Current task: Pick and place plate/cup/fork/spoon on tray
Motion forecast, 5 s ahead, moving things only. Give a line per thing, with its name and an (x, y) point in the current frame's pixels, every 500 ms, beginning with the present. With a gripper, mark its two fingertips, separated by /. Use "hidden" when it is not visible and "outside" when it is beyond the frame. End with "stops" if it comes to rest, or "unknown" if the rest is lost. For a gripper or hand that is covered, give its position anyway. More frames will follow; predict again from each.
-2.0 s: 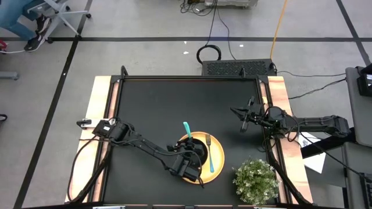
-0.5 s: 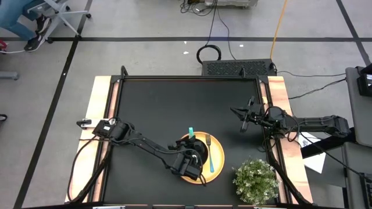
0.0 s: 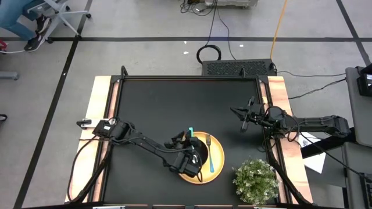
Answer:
left gripper: (184, 132)/(190, 132) (185, 133)/(187, 134) (189, 136)/(189, 137) (195, 130)/(195, 131) (200, 127)/(199, 128) (195, 106)/(195, 108) (178, 90)/(178, 91) (161, 74)/(161, 75) (158, 83)/(158, 84) (158, 99)/(158, 100) (151, 104)/(151, 105)

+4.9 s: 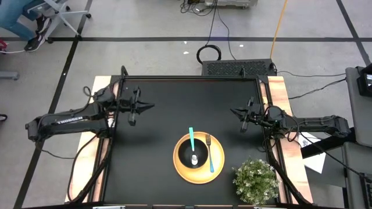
left gripper: (155, 105)/(155, 106) (146, 104)/(145, 105) (148, 109)/(147, 110) (149, 115)/(149, 116) (149, 121)/(149, 122) stops
right gripper: (230, 110)/(230, 109) (230, 110)/(230, 109) (230, 110)/(230, 108) (230, 111)/(231, 110) (230, 118)/(230, 117) (231, 120)/(231, 119) stops

